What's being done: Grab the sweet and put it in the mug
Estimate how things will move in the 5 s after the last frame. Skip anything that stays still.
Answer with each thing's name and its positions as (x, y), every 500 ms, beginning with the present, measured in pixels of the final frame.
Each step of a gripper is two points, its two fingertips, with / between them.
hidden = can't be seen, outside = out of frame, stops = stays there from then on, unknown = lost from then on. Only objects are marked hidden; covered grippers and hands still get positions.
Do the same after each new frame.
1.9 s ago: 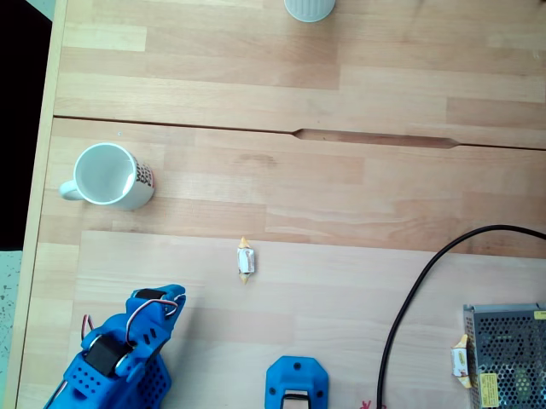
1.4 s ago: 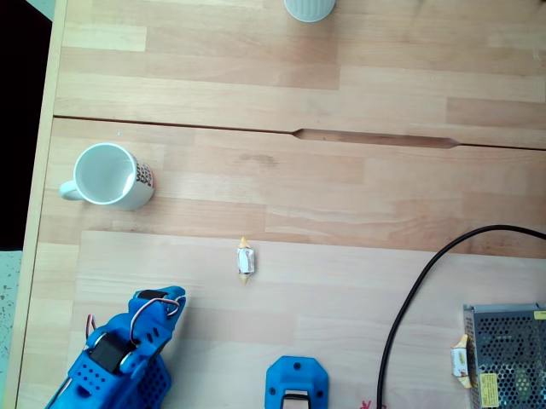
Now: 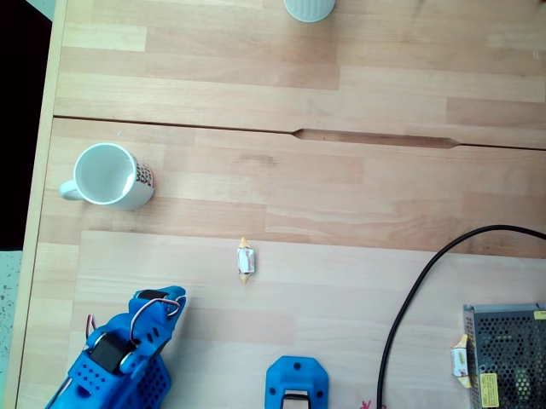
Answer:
gripper: (185, 300)/(185, 298) (196, 270)/(196, 269) (194, 263)/(194, 263) (198, 264)/(199, 263) (225, 294)/(227, 294) (234, 307)/(235, 308) (234, 307)/(245, 310) (241, 303)/(257, 307) (228, 284)/(244, 284) (222, 284)/(239, 283) (238, 279)/(256, 279)

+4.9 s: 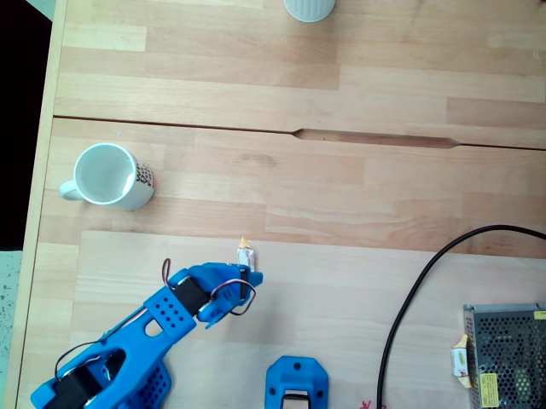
gripper: (234, 275)/(252, 274) (246, 284)/(264, 285) (253, 267)/(271, 267) (241, 247)/(259, 244) (233, 258)/(250, 255) (232, 259)/(249, 257) (231, 275)/(248, 274) (231, 275)/(248, 274) (233, 276)/(251, 275) (239, 270)/(257, 269) (240, 269)/(258, 268)

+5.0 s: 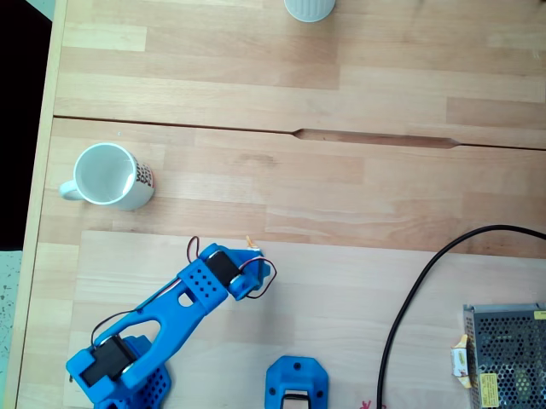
white and yellow wrapped sweet: (254, 258) (254, 258) (258, 258) (264, 259) (270, 259) (270, 258) (269, 258) (266, 258) (235, 216) (157, 176) (117, 170)
gripper: (240, 269)/(258, 268) (249, 262)/(267, 261) (249, 261)/(251, 261) (249, 261)/(251, 261) (249, 261)/(267, 260) (250, 260)/(271, 259) (252, 260)/(272, 259) (253, 259)/(262, 258) (237, 228)/(243, 226) (130, 162)/(133, 158) (100, 164)/(103, 158)

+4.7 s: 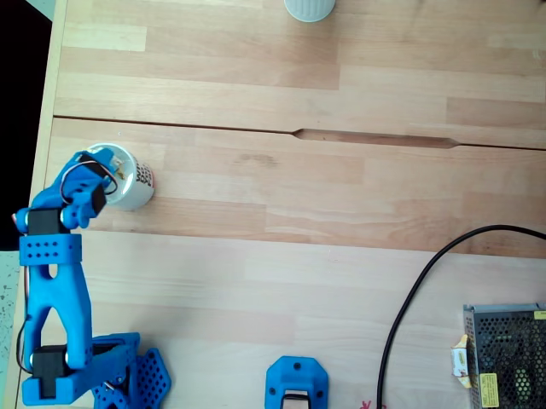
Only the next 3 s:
white and yellow wrapped sweet: (116, 168) (118, 172) (119, 176) stops
gripper: (103, 163)/(106, 158) (100, 164)/(107, 151) (89, 165)/(90, 150) (86, 220)/(85, 218) (118, 265)/(118, 264) (121, 257)/(121, 256) (121, 257)/(121, 256)

